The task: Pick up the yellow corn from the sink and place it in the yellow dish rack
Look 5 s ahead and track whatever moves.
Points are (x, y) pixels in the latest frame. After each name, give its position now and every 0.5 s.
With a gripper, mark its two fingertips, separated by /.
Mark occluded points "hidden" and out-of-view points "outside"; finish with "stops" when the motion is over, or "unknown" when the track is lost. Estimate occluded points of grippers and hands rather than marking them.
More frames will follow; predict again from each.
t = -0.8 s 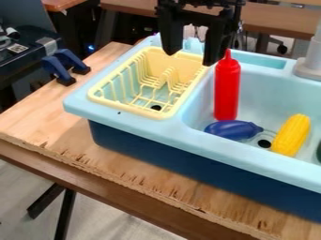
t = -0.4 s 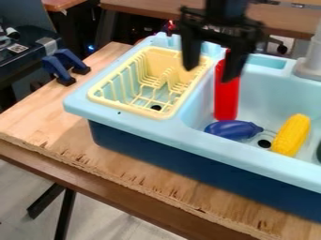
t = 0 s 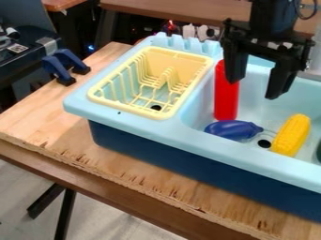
yellow corn: (291, 135) (291, 135) (291, 135) (291, 135) (291, 135) (293, 135) (303, 82) (268, 58) (180, 50) (140, 68) (142, 88)
black robot gripper: (234, 83)/(272, 99) (243, 102)/(282, 118) (252, 122)/(291, 138) (266, 132)/(305, 148) (268, 143)/(305, 157) (273, 142)/(304, 155) (283, 90)/(315, 103) (247, 66)/(280, 81) (158, 56)/(186, 68) (121, 72)/(144, 82) (125, 92)/(145, 101)

